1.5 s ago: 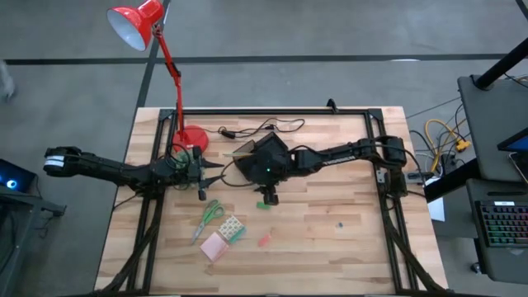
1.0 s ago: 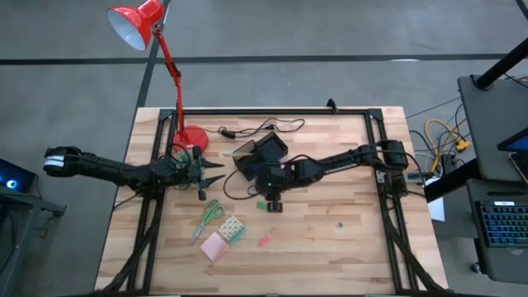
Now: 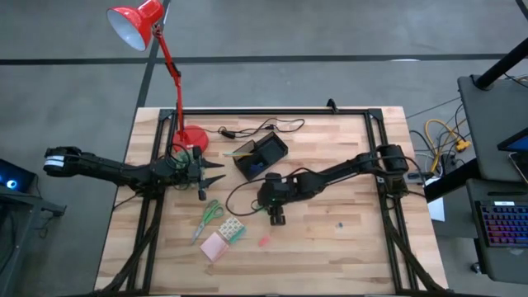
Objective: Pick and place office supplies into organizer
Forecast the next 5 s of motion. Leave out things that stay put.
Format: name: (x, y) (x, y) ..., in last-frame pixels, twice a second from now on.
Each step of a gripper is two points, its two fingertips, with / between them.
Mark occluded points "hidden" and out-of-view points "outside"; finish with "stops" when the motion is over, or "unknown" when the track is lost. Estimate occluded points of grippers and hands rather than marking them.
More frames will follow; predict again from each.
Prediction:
robot's right gripper: (263, 208)/(263, 199) (264, 210)/(264, 201) (265, 206)/(264, 202) (266, 204)/(265, 203) (264, 204)/(264, 202) (263, 202)/(263, 200) (259, 184)/(259, 182) (259, 167)/(259, 166) stops

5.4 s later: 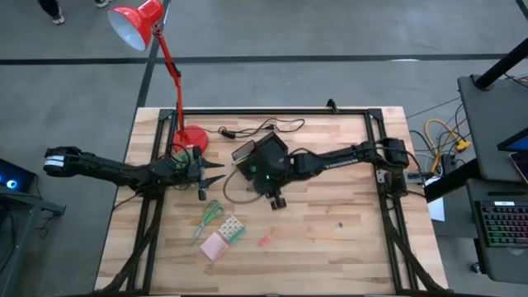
robot's right gripper: (260, 194)/(258, 188) (270, 237)/(266, 233) (269, 243)/(261, 236) (268, 242)/(261, 236) (266, 240)/(262, 237) (267, 239)/(265, 237) (267, 237)/(267, 237) (264, 219)/(264, 219) (260, 195)/(260, 194) (260, 172)/(260, 172) (260, 165)/(260, 165)

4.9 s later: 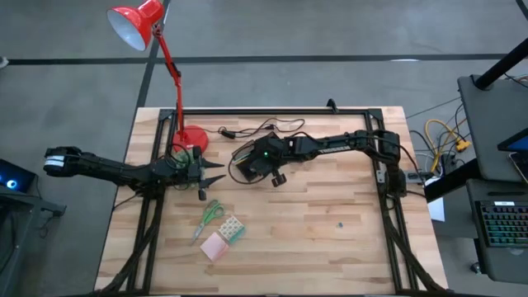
robot's right gripper: (260, 165)/(260, 165) (260, 164)/(260, 164) (260, 166)/(260, 164) (260, 166)/(259, 162) (259, 166)/(258, 162) (260, 167)/(258, 158) (259, 166)/(259, 158) (265, 174)/(266, 166) (274, 180)/(275, 174) (298, 202)/(300, 197) (341, 223)/(340, 213)

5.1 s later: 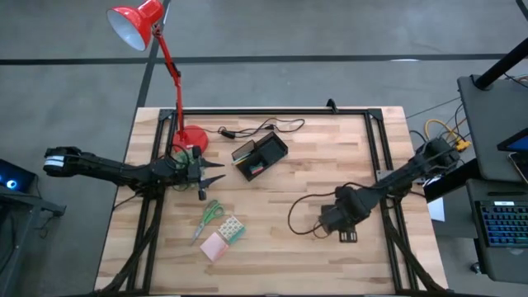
robot's right gripper: (343, 223)/(342, 212) (343, 231)/(340, 219) (342, 230)/(338, 219) (342, 230)/(338, 219) (344, 227)/(341, 220) (344, 225)/(343, 221) (343, 227)/(341, 221) (342, 227)/(340, 221) (341, 227)/(339, 222) (341, 226)/(340, 224) (333, 228)/(332, 226)

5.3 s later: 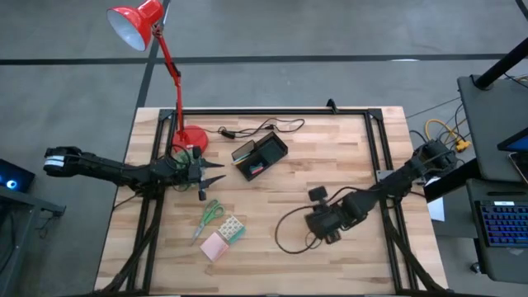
robot's left gripper: (225, 167)/(226, 175) (225, 167)/(226, 175) (225, 167)/(226, 175) (225, 167)/(226, 175) (225, 167)/(226, 175) (225, 167)/(226, 175) (225, 167)/(226, 175) (225, 167)/(226, 175) (225, 167)/(226, 175) (227, 168)/(227, 176) (229, 186)/(230, 193)
robot's right gripper: (313, 216)/(313, 215) (273, 199)/(273, 197) (262, 173)/(262, 171) (256, 167)/(256, 165) (254, 168)/(255, 162) (259, 170)/(260, 164) (287, 180)/(287, 177) (323, 172)/(323, 169) (332, 158)/(333, 156) (337, 144)/(338, 141) (341, 140)/(341, 137)

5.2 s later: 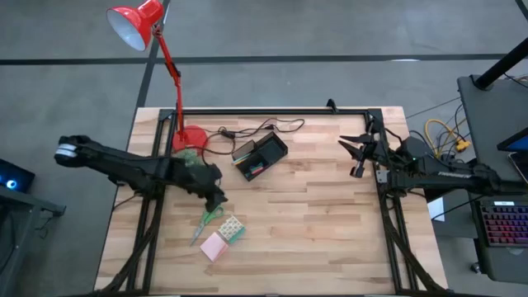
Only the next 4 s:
green-handled scissors: (208, 219) (208, 219) (208, 219) (208, 219) (208, 219) (207, 221) (215, 221) (241, 198) (252, 163)
robot's left gripper: (225, 195)/(228, 200) (208, 207)/(213, 212) (208, 202)/(213, 206) (206, 202)/(211, 207) (207, 206)/(208, 207) (209, 209)/(210, 209) (213, 207)/(214, 207) (247, 192)/(247, 192) (249, 142)/(250, 142)

